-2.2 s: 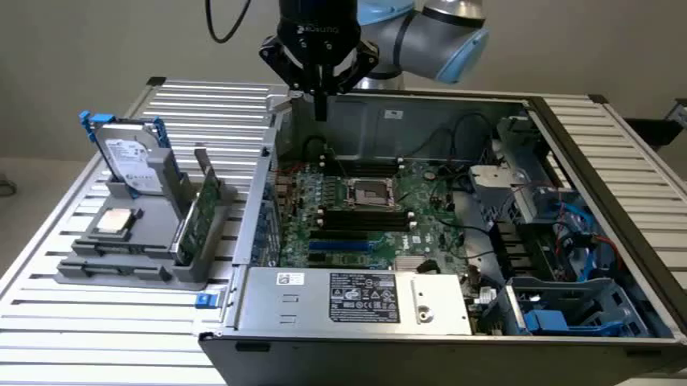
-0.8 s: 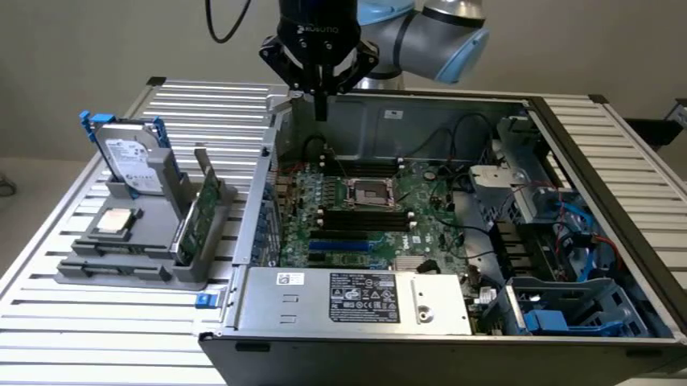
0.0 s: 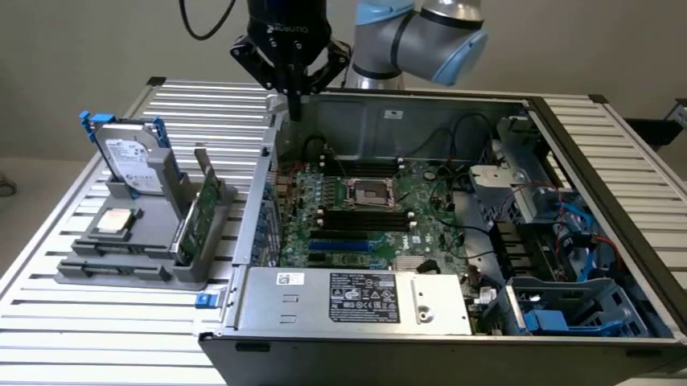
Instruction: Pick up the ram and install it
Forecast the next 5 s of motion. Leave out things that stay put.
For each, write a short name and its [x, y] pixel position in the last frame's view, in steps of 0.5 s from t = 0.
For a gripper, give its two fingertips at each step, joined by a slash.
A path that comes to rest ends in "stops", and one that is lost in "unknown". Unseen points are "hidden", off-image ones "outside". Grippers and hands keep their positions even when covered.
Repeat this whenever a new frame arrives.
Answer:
gripper: [297, 115]/[297, 115] [279, 115]/[279, 115] [261, 116]/[260, 116] [242, 117]/[242, 117] [224, 118]/[224, 118] [206, 121]/[205, 121] [187, 123]/[187, 123] [170, 124]/[169, 124] [153, 127]/[153, 127] [139, 131]/[138, 131] [127, 137]/[127, 137]

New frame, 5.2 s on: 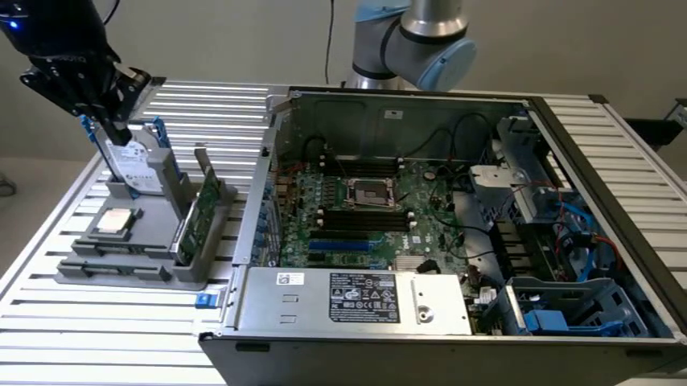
gripper: [123, 140]/[123, 140] [114, 146]/[113, 146] [106, 150]/[106, 150] [102, 154]/[102, 154] [98, 159]/[98, 159] [93, 164]/[92, 164] stops

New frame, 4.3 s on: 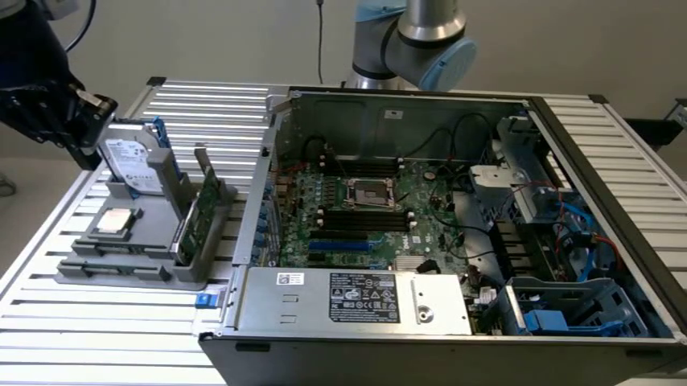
gripper: [92, 164]/[92, 164] [92, 165]/[92, 165] [92, 167]/[92, 167] [93, 169]/[92, 169] [93, 170]/[92, 170] [93, 172]/[93, 172] [94, 174]/[93, 174] [94, 175]/[93, 175] stops

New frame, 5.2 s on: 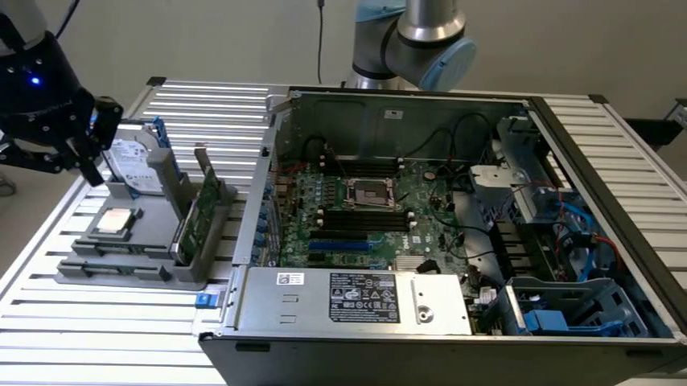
gripper: [94, 181]/[94, 181] [94, 183]/[94, 183] [95, 185]/[94, 185] [95, 186]/[95, 187] [95, 188]/[95, 188] [96, 190]/[95, 190] [96, 192]/[96, 192] [97, 193]/[96, 194] [96, 193]/[92, 198] [96, 196]/[85, 212] [94, 205]/[83, 221]

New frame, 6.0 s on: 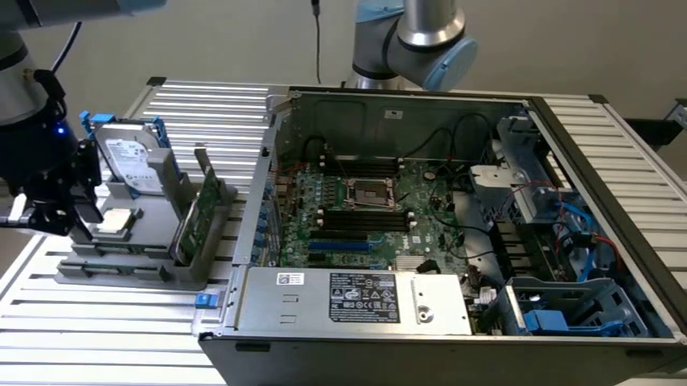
gripper: [93, 222]/[83, 239] [94, 229]/[85, 246] [97, 234]/[89, 251] [99, 238]/[92, 255] [102, 242]/[95, 260] [105, 246]/[99, 263] [108, 250]/[102, 267] [112, 254]/[104, 271] [115, 257]/[107, 274] [118, 260]/[109, 277] [120, 261]/[110, 278]

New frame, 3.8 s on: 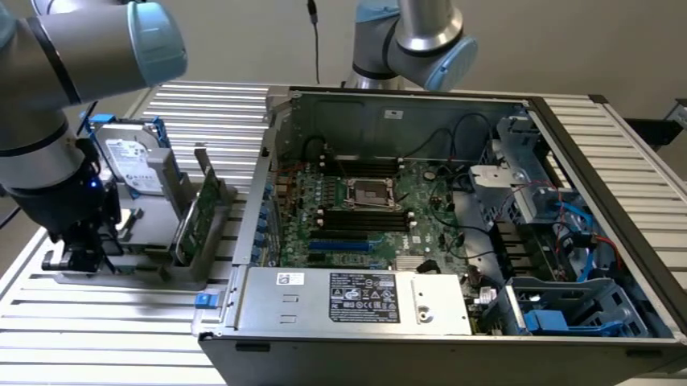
gripper: [114, 256]/[106, 273] [117, 259]/[109, 276] [119, 261]/[110, 277] [121, 262]/[111, 279] [122, 264]/[113, 280] [120, 269]/[116, 275] [119, 271]/[118, 274] [120, 271]/[118, 274] [120, 271]/[118, 273] [116, 265]/[114, 268] [109, 257]/[108, 260]

